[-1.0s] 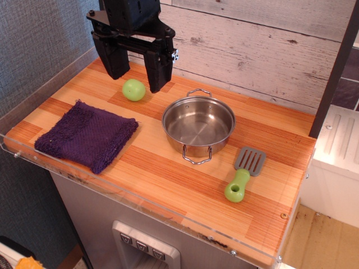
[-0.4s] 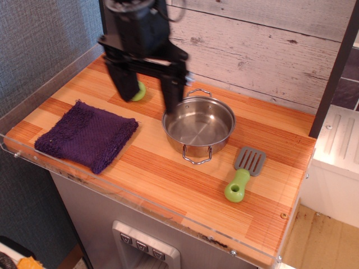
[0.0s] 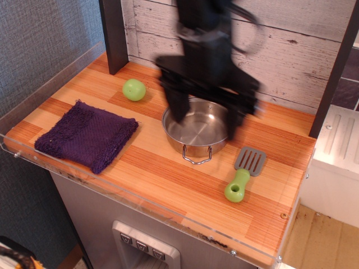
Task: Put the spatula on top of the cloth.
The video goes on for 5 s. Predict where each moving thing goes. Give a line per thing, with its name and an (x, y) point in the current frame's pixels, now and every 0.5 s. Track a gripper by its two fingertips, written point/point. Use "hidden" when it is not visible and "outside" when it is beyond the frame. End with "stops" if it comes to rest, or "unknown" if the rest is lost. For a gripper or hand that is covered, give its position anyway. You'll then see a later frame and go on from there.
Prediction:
green-handled gray spatula: (245, 174) (245, 174) (245, 174) (246, 174) (251, 174) (223, 136) (161, 73) (96, 94) (56, 114) (77, 122) (81, 132)
black robot gripper: (179, 122)/(231, 138) (201, 161)/(253, 185) (213, 181)/(264, 201) (224, 186)/(273, 202) (234, 187)/(269, 199) (210, 146)/(231, 154) (149, 83)/(167, 89) (81, 104)/(97, 110) (39, 122)/(55, 127) (60, 130)/(76, 134) (60, 130)/(91, 138)

